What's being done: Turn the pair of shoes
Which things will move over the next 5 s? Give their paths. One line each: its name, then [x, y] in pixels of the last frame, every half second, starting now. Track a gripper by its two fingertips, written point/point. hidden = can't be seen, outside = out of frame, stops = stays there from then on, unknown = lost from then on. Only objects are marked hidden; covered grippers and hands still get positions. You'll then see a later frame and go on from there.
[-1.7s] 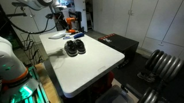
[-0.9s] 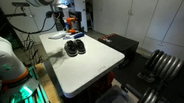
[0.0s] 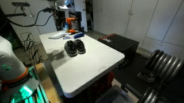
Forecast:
dark gray left sneaker: [71, 48] [71, 48] [71, 48] [71, 48] [71, 48] [71, 48] [71, 48] [71, 48] [71, 48] [70, 48] [69, 45]
gripper: [60, 30]/[64, 28] [60, 31]/[65, 29] [60, 35]/[68, 34] [65, 38]/[73, 37] [69, 40]/[76, 39] [71, 43]/[78, 42] [71, 46]/[79, 44] [72, 47]/[79, 46] [74, 47]/[77, 46] [75, 47]/[77, 47] [74, 45]/[76, 44]

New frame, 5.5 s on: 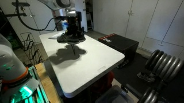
dark gray left sneaker: [68, 39] [69, 39] [69, 39] [73, 37] [75, 36] [74, 37] [74, 39] [74, 43] [75, 46] [76, 47] [76, 47]
dark gray right sneaker: [75, 37] [75, 36] [76, 36] [77, 34] [75, 33] [72, 34] [71, 35] [70, 39] [72, 42] [72, 43] [72, 43]
gripper: [74, 37]/[75, 37] [74, 37]/[75, 37] [74, 37]/[75, 37] [79, 34]/[79, 34] [80, 32]/[80, 32] [78, 32]/[77, 32] [78, 34]/[77, 34] [77, 37]/[76, 36] [79, 42]/[78, 41] [80, 40]/[78, 39] [81, 35]/[77, 32]

